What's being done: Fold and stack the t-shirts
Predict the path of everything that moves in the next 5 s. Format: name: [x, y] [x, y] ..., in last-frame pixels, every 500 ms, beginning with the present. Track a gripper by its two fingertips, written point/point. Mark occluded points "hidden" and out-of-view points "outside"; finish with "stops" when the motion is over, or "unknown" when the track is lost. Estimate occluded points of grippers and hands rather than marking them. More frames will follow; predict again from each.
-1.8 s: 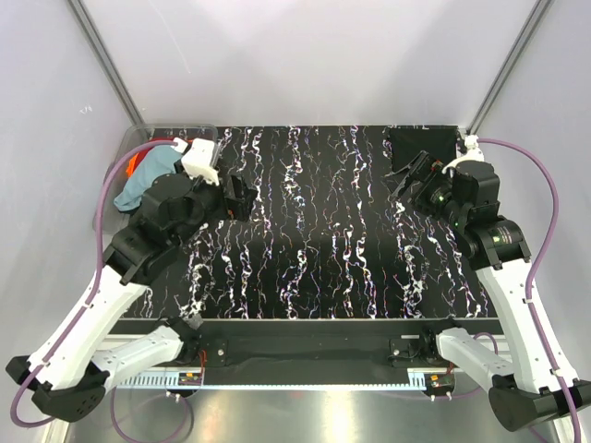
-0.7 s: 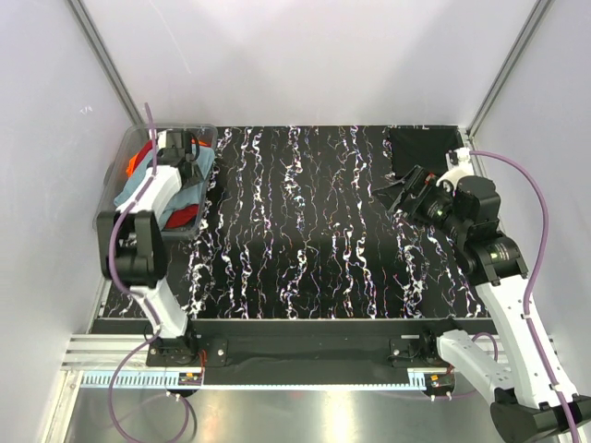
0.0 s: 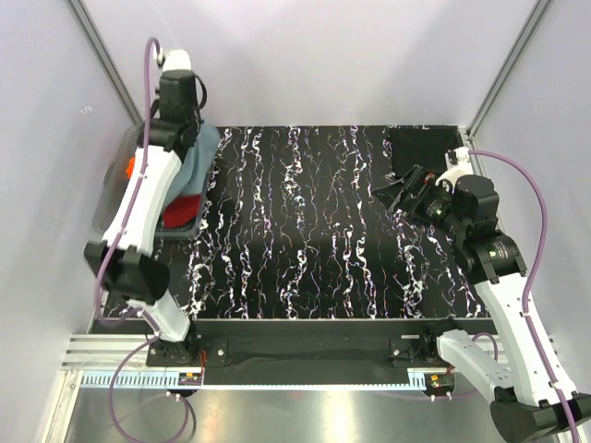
light blue t-shirt: [180, 169] [260, 95] [284, 261] [284, 264] [292, 261] [341, 237] [359, 242] [348, 242] [338, 221] [363, 243] [357, 249]
robot's left gripper: [181, 111]/[181, 111] [161, 48]/[161, 48] [266, 221]/[284, 221] [266, 274]/[288, 278] [281, 287]/[281, 287] [289, 209]/[289, 209] [267, 229]/[267, 229] [255, 229]/[255, 229] [239, 188]/[239, 188] [262, 195]/[262, 195] [278, 210]/[284, 211]
robot's right gripper: [374, 193]/[397, 202] [378, 192]/[400, 202] [377, 205]/[398, 220] [363, 242]/[377, 260] [355, 249]/[361, 257] [403, 181]/[403, 181] [423, 211]/[423, 211] [409, 213]/[409, 213] [450, 182]/[450, 182] [442, 186]/[442, 186] [395, 193]/[399, 195]

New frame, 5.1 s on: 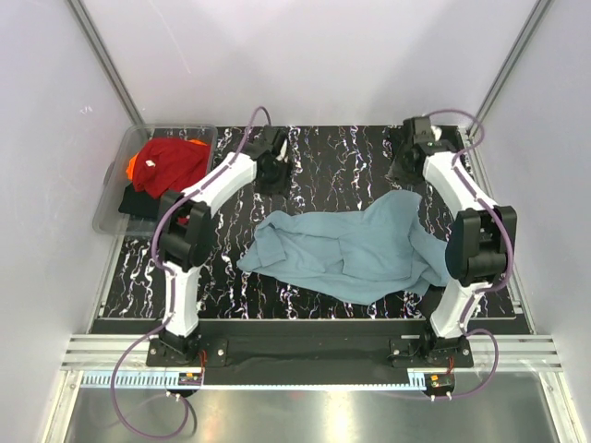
light blue t-shirt: [356, 250] [356, 250] [356, 250] [356, 250] [356, 250] [356, 250] [356, 250] [356, 250] [355, 250] [353, 241] [349, 184]
robot's left gripper: [273, 197]/[288, 198] [254, 219]/[272, 222] [259, 227]/[276, 229] [258, 228]/[275, 230] [256, 233]/[273, 234] [247, 247]/[265, 245] [256, 260]/[265, 258] [259, 263]/[269, 261] [269, 256]/[269, 256] [244, 188]/[244, 188] [173, 116]/[173, 116]
robot's right gripper: [394, 178]/[404, 183] [404, 233]/[415, 243] [398, 270]/[407, 281] [400, 270]/[410, 281] [403, 270]/[407, 274] [399, 272]/[403, 279] [396, 273]/[396, 273] [395, 258]/[395, 258] [394, 250]/[394, 250] [434, 163]/[434, 163] [520, 94]/[520, 94]

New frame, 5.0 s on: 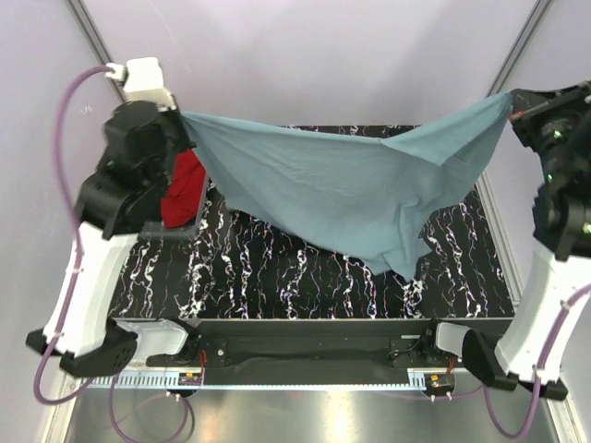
light blue t-shirt: [349, 183] [340, 212] [337, 215] [349, 124] [347, 151] [341, 218] [336, 222] [332, 225] [331, 222] [334, 219] [357, 201]
robot's left gripper: [177, 116]/[177, 116] [128, 138]/[128, 138] [209, 117]/[209, 117] [198, 56]/[198, 56] [223, 187]/[223, 187] [230, 238]/[230, 238] [227, 251]/[227, 251] [214, 256]/[214, 256] [212, 248]/[212, 248] [209, 243]/[209, 243] [179, 155]/[179, 155]
robot's right gripper: [517, 92]/[517, 92] [568, 172]/[568, 172] [480, 101]/[480, 101] [521, 15]/[521, 15] [466, 168]/[466, 168] [447, 242]/[447, 242] [436, 238]/[436, 238] [431, 221]/[431, 221] [427, 209]/[427, 209] [424, 201]/[424, 201] [485, 116]/[485, 116]

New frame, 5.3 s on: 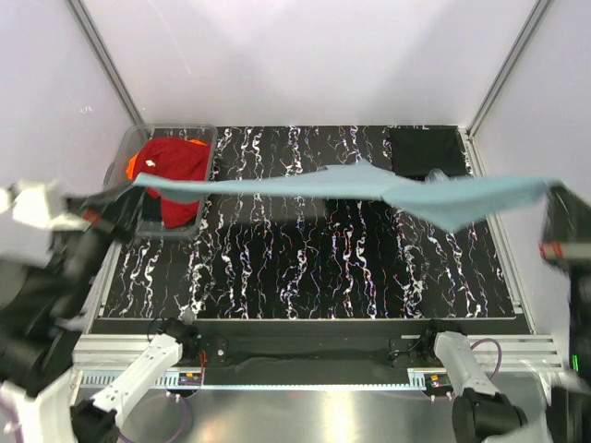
light blue t-shirt: [369, 191] [349, 255] [346, 181] [373, 120] [359, 162] [342, 210] [342, 213] [342, 216] [343, 217] [343, 213] [342, 210]
robot's left gripper: [145, 177]/[145, 177] [178, 163]/[178, 163] [228, 93]/[228, 93] [189, 94]/[189, 94] [224, 218]/[224, 218] [227, 247]/[227, 247] [222, 257]/[222, 257] [227, 260]/[227, 260] [229, 248]/[229, 248] [220, 248]/[220, 248] [223, 245]/[223, 245]
robot's right gripper: [557, 179]/[557, 179] [536, 153]/[536, 153] [482, 52]/[482, 52] [584, 52]/[584, 52] [471, 222]/[471, 222] [462, 252]/[462, 252] [459, 279]/[459, 279] [443, 267]/[443, 267] [440, 237]/[440, 237] [442, 227]/[442, 227] [444, 224]/[444, 224]

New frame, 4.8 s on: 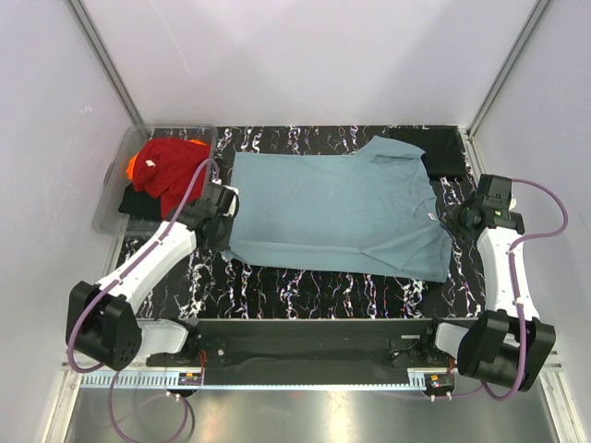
robot's left gripper: [220, 247]/[220, 247] [227, 239]/[227, 239] [227, 234]/[227, 234] [228, 228]/[228, 228] [228, 228]/[228, 228] [228, 225]/[229, 225] [226, 224]/[228, 225] [225, 208]/[237, 211] [225, 241]/[240, 243] [226, 244]/[239, 245] [227, 252]/[227, 252]
robot's right gripper: [443, 224]/[443, 224] [443, 221]/[443, 221] [437, 210]/[437, 210] [435, 204]/[435, 204] [430, 193]/[430, 193] [418, 182]/[418, 182] [417, 177]/[417, 177] [412, 182]/[421, 188] [402, 223]/[406, 228] [400, 231]/[405, 235] [408, 241]/[413, 245]

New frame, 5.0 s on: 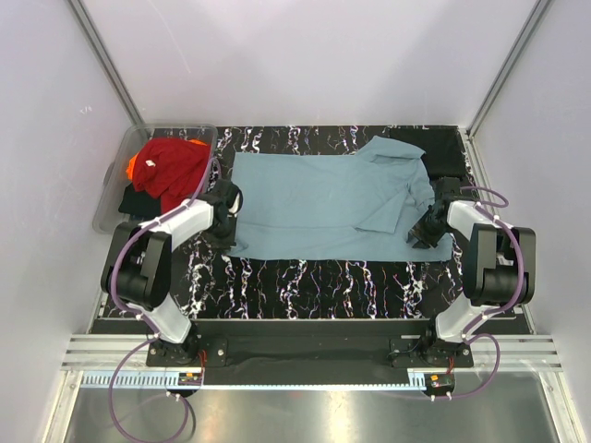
robot's left gripper: [226, 253]/[226, 253] [212, 254]/[214, 254] [218, 235]/[228, 235] [236, 235]/[247, 235] [239, 234]/[244, 234] [239, 224]/[239, 224] [238, 221]/[238, 221] stops
robot's right gripper: [409, 242]/[413, 246] [418, 243]/[422, 247] [416, 232]/[423, 238] [398, 214]/[406, 223] [393, 221]/[398, 226] [395, 217]/[395, 217] [390, 199]/[390, 199] [371, 181]/[371, 181] [381, 189]/[388, 195] [415, 232]/[421, 238] [434, 250]/[441, 256]

